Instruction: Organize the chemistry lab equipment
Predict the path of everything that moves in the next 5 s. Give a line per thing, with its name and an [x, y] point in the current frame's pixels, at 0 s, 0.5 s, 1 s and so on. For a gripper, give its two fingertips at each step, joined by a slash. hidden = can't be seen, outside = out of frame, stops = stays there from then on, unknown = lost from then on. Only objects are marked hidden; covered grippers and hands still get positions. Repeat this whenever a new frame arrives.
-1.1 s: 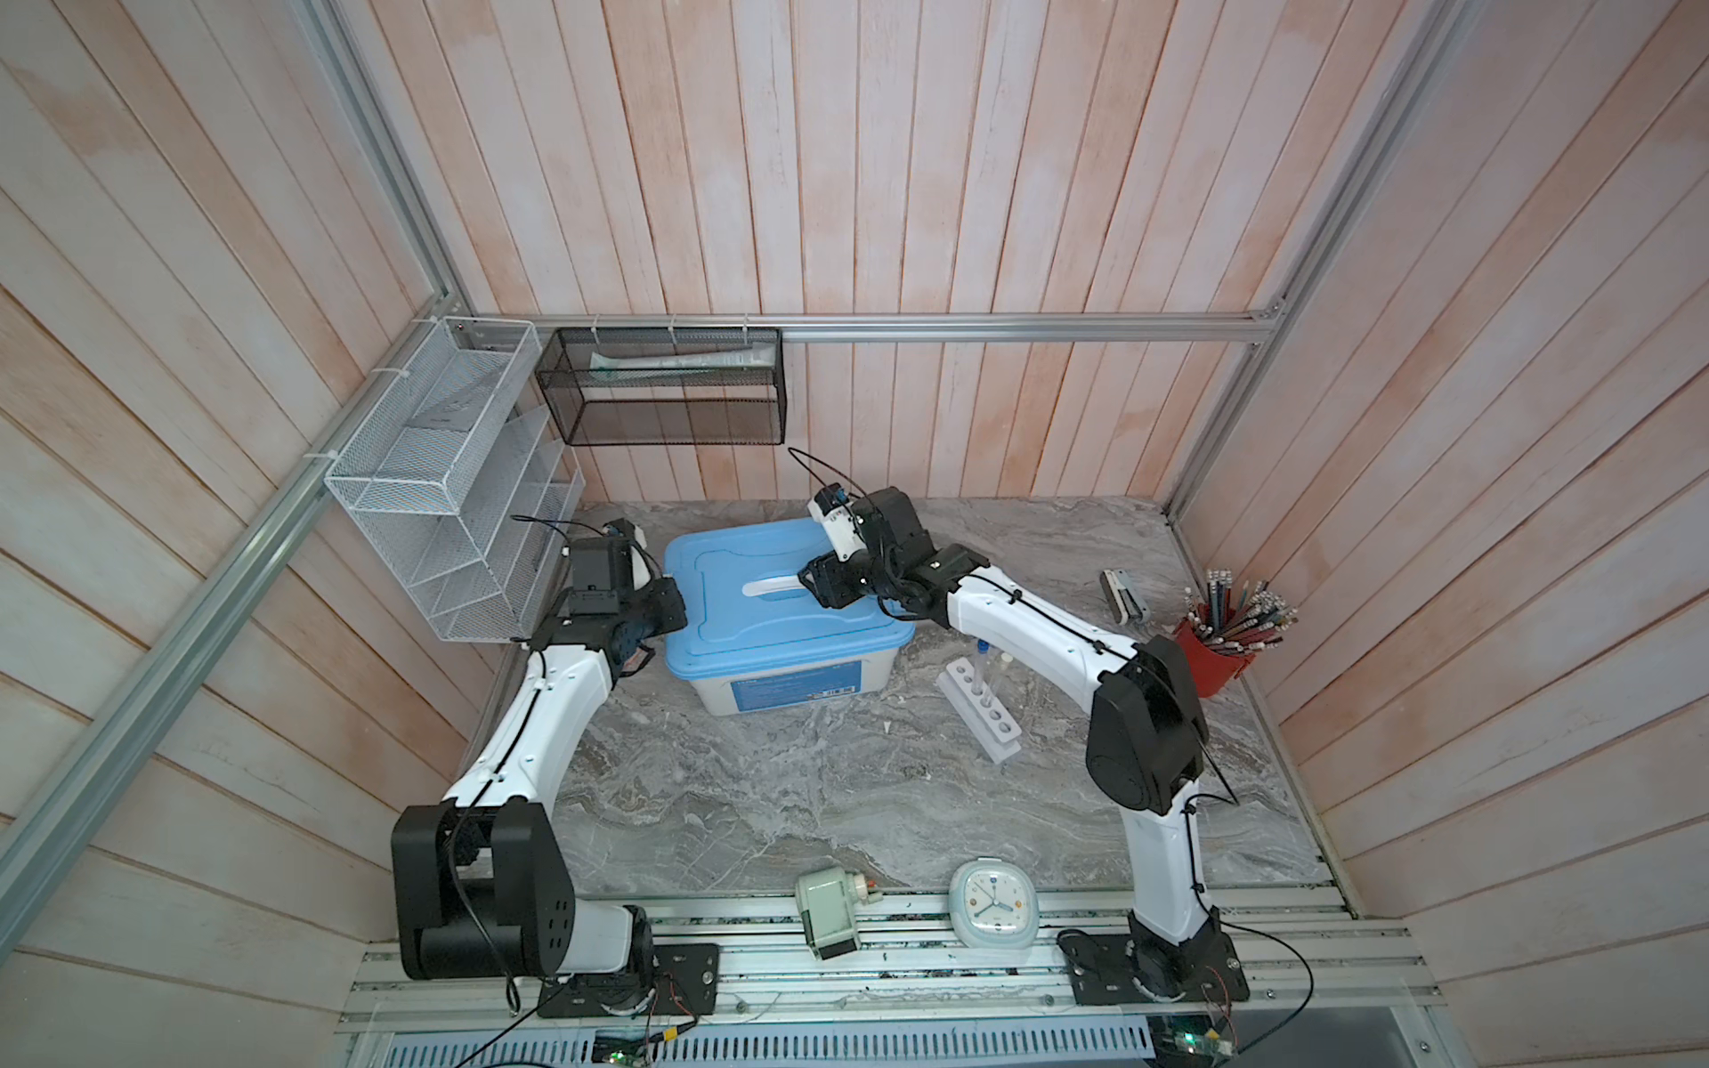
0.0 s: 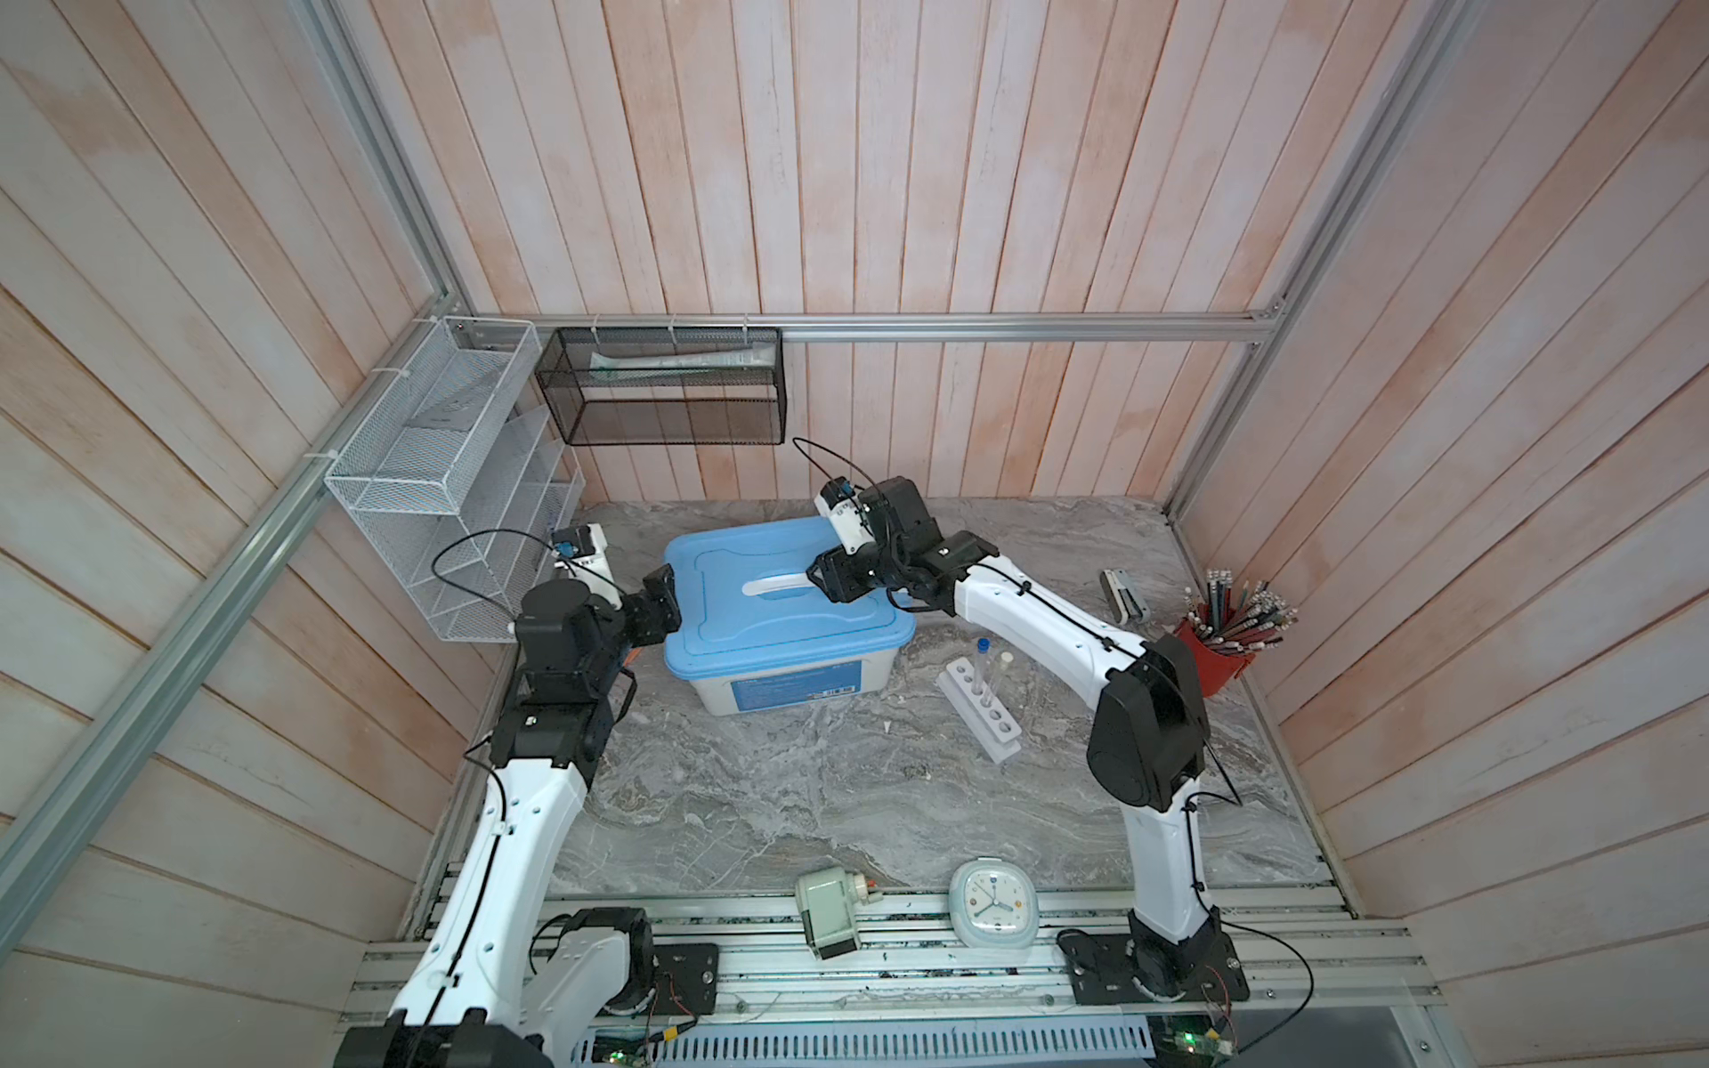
robot's left gripper: [610, 581]/[669, 570] [556, 622]/[627, 593] [540, 678]/[607, 639] [552, 700]/[620, 663] [585, 695]/[654, 673] [603, 663]/[669, 650] [617, 649]/[682, 642] stops
robot's right gripper: [808, 574]/[837, 559] [838, 539]/[883, 516] [982, 539]/[1048, 524] [1053, 612]/[1120, 613] [1090, 630]/[1158, 641] [1113, 656]/[1174, 670] [1107, 643]/[1168, 655] stops

